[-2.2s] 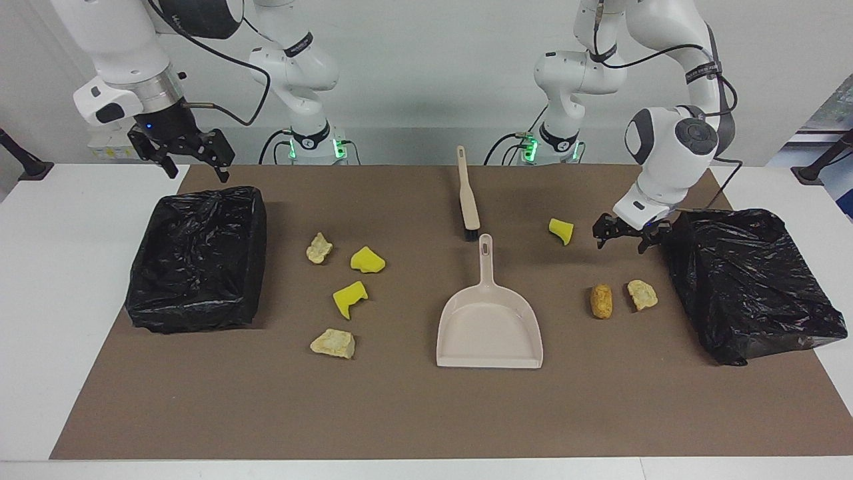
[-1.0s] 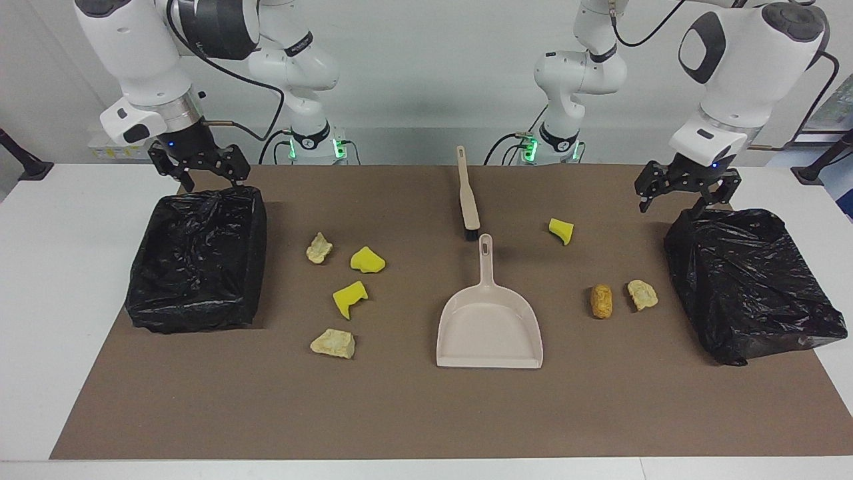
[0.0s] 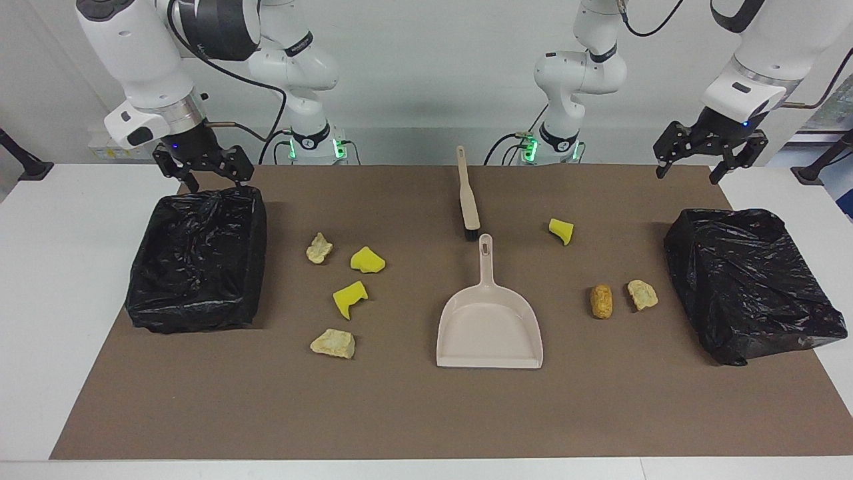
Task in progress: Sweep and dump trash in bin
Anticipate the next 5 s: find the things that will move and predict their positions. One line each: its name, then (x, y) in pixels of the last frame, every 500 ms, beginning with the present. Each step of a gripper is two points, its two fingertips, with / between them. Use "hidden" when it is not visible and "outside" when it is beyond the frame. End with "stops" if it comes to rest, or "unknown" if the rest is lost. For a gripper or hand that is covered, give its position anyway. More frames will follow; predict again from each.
beige hand brush: (468, 197) (468, 197) (468, 197) (468, 197) (468, 197) (468, 197) (468, 197) (468, 197) (467, 197) (471, 199) (537, 207)
robot's left gripper: (663, 175)/(712, 180) (666, 175)/(715, 179) (666, 175)/(715, 180) (666, 175)/(715, 180) (651, 176)/(699, 181) (543, 176)/(584, 182) (468, 170)/(504, 174) (440, 166)/(471, 170) (444, 166)/(471, 168) (461, 166)/(469, 166) (520, 171)/(530, 169)
robot's right gripper: (198, 191)/(243, 193) (198, 190)/(243, 193) (198, 190)/(244, 193) (199, 190)/(244, 193) (199, 189)/(245, 191) (201, 187)/(246, 189) (232, 189)/(276, 188) (287, 207)/(328, 210) (349, 223)/(389, 226) (386, 227)/(424, 234) (421, 238)/(458, 248)

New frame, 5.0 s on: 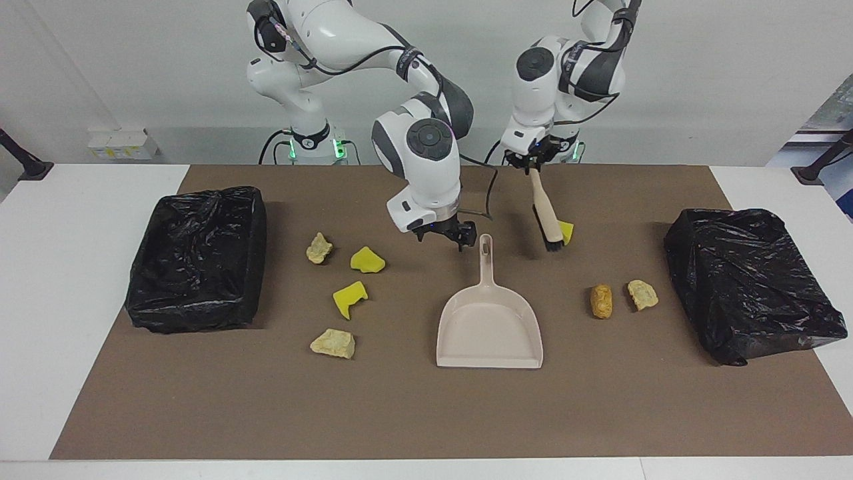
beige dustpan: (489, 317) (489, 317) (489, 317) (489, 317) (487, 317) (467, 318) (459, 322) (459, 324) (456, 318) (450, 300) (445, 279)
beige hand brush: (544, 208) (616, 249) (668, 279) (655, 280) (616, 270) (591, 243) (597, 223) (596, 223) (604, 219) (593, 220) (575, 224)
orange-brown bread roll: (601, 301) (601, 301) (601, 301) (600, 301) (593, 296) (563, 280) stops
small croissant piece: (642, 295) (642, 295) (642, 295) (636, 292) (617, 284) (589, 261) hidden hidden (598, 245) (591, 252) (582, 260)
robot's left gripper: (528, 174)/(538, 172) (616, 214)/(627, 214) (653, 240)/(665, 241) (654, 243)/(665, 244) (619, 233)/(630, 235) (599, 205)/(609, 208) (592, 179)/(603, 180) (577, 184)/(586, 182) (580, 180)/(589, 177) (588, 172)/(596, 169) (549, 191)/(557, 187)
robot's right gripper: (423, 240)/(460, 249) (449, 249)/(486, 255) (460, 257)/(495, 263) (462, 261)/(491, 266) (467, 264)/(485, 266) (468, 264)/(481, 266) (446, 268)/(460, 268) (431, 270)/(444, 267) (417, 274)/(427, 267) (398, 260)/(405, 250) (397, 261)/(399, 250)

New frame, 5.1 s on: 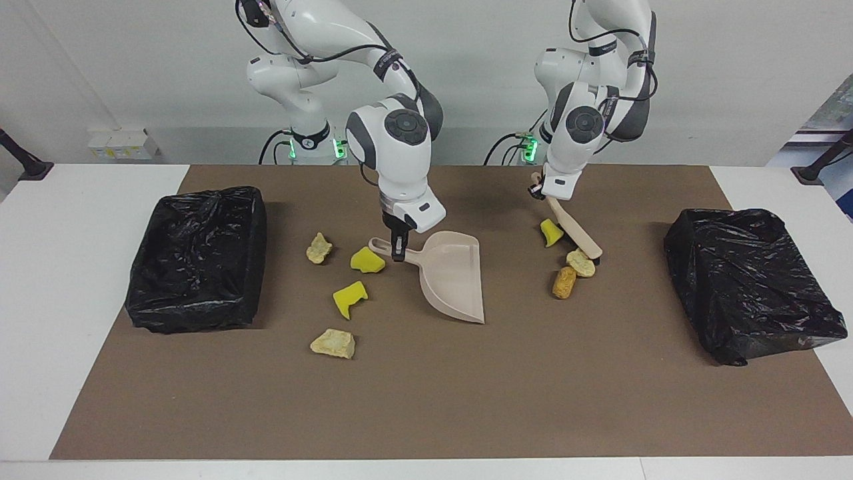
beige dustpan: (444, 273) (452, 272) (461, 275) (464, 276) (464, 276) (462, 275) (460, 272) (458, 271) (456, 265) (450, 266) (431, 266)
beige hand brush: (570, 225) (559, 236) (540, 242) (497, 238) (471, 239) (524, 271) (565, 294) (550, 274) (504, 244) (512, 225) (519, 215)
small yellow sponge piece: (552, 232) (539, 238) (520, 241) (503, 241) (472, 253) (465, 260) (464, 257) (464, 256) (459, 251) (452, 252) (432, 253)
orange-brown bread roll: (564, 283) (545, 297) (532, 308) (528, 309) (528, 309) (528, 309) (527, 309) (518, 305) (482, 292) (473, 289) (458, 289)
small croissant piece: (580, 263) (557, 275) (526, 283) (479, 289) (468, 301) (466, 300) (464, 297) (462, 296) (455, 288) (444, 286) (427, 289)
robot's left gripper: (542, 197)/(550, 193) (539, 206)/(548, 204) (531, 209)/(541, 209) (497, 204)/(507, 207) (473, 201)/(483, 204) (519, 232)/(529, 234) (570, 253)/(582, 256) (564, 234)/(574, 238) (518, 206)/(528, 210) (526, 181)/(536, 184) (517, 177)/(527, 178)
robot's right gripper: (398, 261)/(399, 250) (404, 263)/(404, 252) (413, 270)/(414, 259) (415, 270)/(415, 259) (414, 269)/(415, 259) (413, 268)/(413, 258) (410, 266)/(411, 256) (410, 265)/(411, 255) (406, 260)/(407, 249) (400, 261)/(401, 250) (378, 267)/(378, 256)

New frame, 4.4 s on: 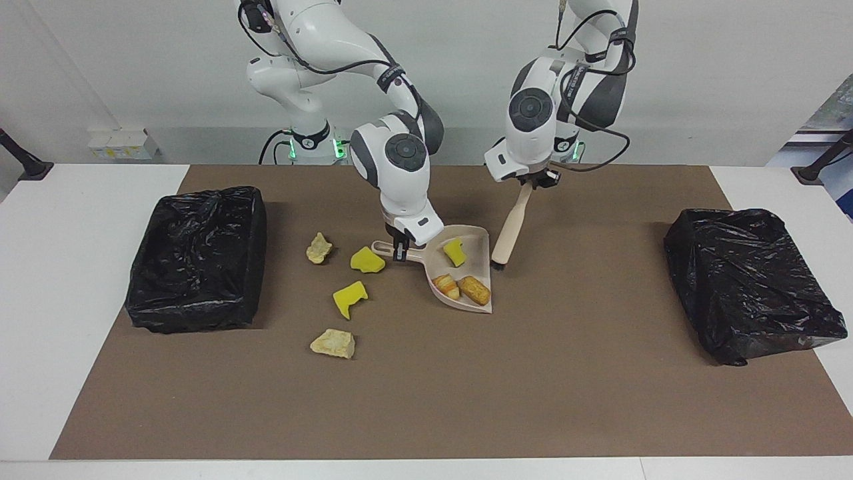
beige dustpan: (452, 265) (436, 267) (373, 260) (287, 237) (203, 224) (164, 223) (153, 229) (127, 219) (122, 217) (123, 217) (143, 224)
beige hand brush: (510, 227) (520, 217) (486, 202) (465, 189) (461, 187) stops
small yellow sponge piece: (454, 252) (437, 253) (380, 247) (297, 223) (218, 210) (184, 212) (179, 221) (161, 217) (160, 219) (163, 222) (185, 232)
orange-brown bread roll: (475, 289) (462, 289) (404, 285) (316, 264) (234, 252) (209, 253) (231, 248) stops
small croissant piece: (446, 285) (432, 289) (372, 285) (282, 263) (199, 249) (173, 250) (208, 267) stops
robot's left gripper: (524, 185)/(534, 188) (520, 179)/(530, 180) (480, 168)/(490, 168) (451, 154)/(460, 154) (449, 156)/(457, 155) (444, 158)/(466, 158) (467, 174)/(500, 176) (550, 192)/(589, 201) (639, 196)/(686, 201) (661, 172)/(710, 177) (661, 173)/(710, 178)
robot's right gripper: (401, 261)/(402, 249) (385, 265)/(386, 254) (313, 262)/(314, 250) (219, 233)/(222, 220) (108, 216)/(113, 203) (92, 207)/(96, 194) (85, 213)/(90, 200) (56, 202)/(59, 188) (54, 194)/(56, 180) (53, 183)/(58, 169) (75, 189)/(79, 175)

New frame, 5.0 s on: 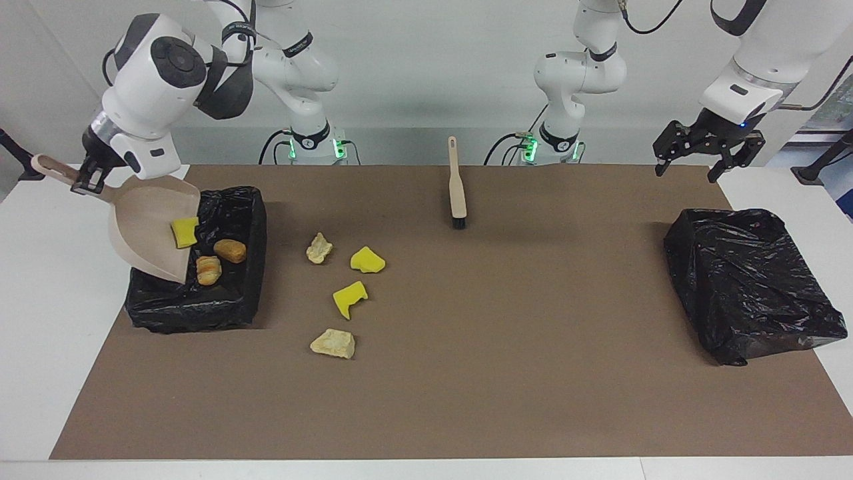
beige dustpan: (143, 224) (145, 225) (177, 230) (260, 246) (356, 274) (419, 301) (465, 323) (472, 327) stops
small yellow sponge piece: (184, 232) (198, 236) (205, 239) hidden (207, 240) stops
robot's left gripper: (661, 173)/(710, 178) (660, 171)/(709, 177) (661, 171)/(709, 177) (661, 171)/(709, 177) (661, 171)/(709, 177) (661, 171)/(709, 177) (661, 171)/(709, 177) (661, 171)/(709, 177) (660, 171)/(709, 177) (659, 171)/(707, 177) (603, 205)/(652, 214)
robot's right gripper: (77, 190)/(82, 176) (77, 195)/(79, 181) (93, 190)/(98, 176) (198, 200)/(209, 190) (319, 225)/(331, 218) (395, 245)/(408, 242) (451, 272)/(464, 270) (446, 276)/(475, 274) (431, 240)/(471, 239) (427, 185)/(463, 181) (439, 161)/(469, 159)

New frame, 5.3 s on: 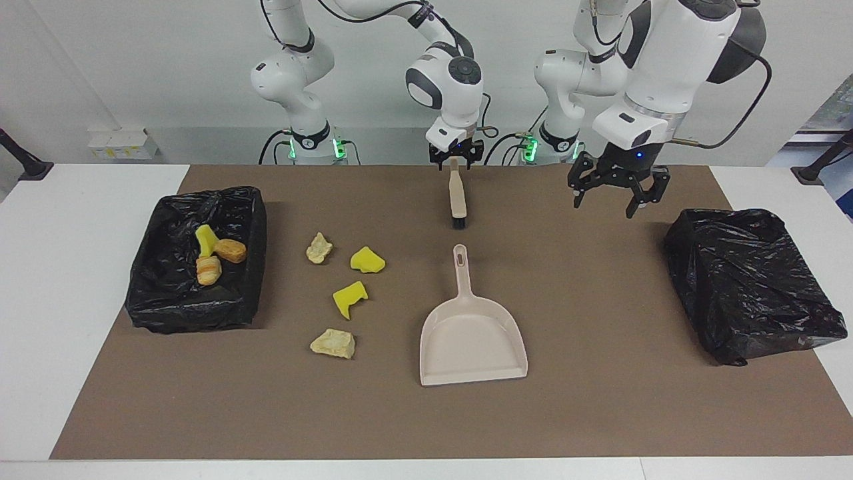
beige dustpan: (472, 329) (472, 329) (472, 329) (472, 329) (470, 326) (490, 309) (492, 292) (478, 281) (465, 270) (467, 262) (469, 261)
beige hand brush: (457, 187) (457, 187) (457, 187) (451, 187) (435, 193) (401, 203) (357, 232) (321, 278) (313, 320) (354, 313) (403, 287)
large pale bread chunk: (333, 344) (333, 344) (333, 344) (333, 344) (333, 344) (333, 344) (333, 344) (334, 344) (341, 343) (374, 333) (425, 311)
curved yellow sponge piece: (349, 297) (349, 297) (349, 297) (349, 297) (349, 297) (349, 297) (349, 297) (349, 297) (350, 297) (358, 292) (384, 276)
robot's left gripper: (578, 206)/(626, 214) (492, 239)/(534, 245) (450, 271)/(488, 276) (454, 284)/(479, 286) (470, 281)/(483, 283) (514, 264)/(525, 271) (531, 258)/(538, 268) (514, 254)/(519, 264) (500, 243)/(505, 252) (502, 237)/(507, 247) (507, 238)/(512, 248)
robot's right gripper: (441, 169)/(467, 168) (444, 169)/(466, 168) (448, 163)/(464, 163) (445, 162)/(453, 162) (431, 165)/(439, 165) (399, 170)/(407, 170) (351, 197)/(360, 197) (297, 246)/(308, 244) (284, 293)/(294, 290) (336, 278)/(346, 275) (395, 244)/(404, 242)

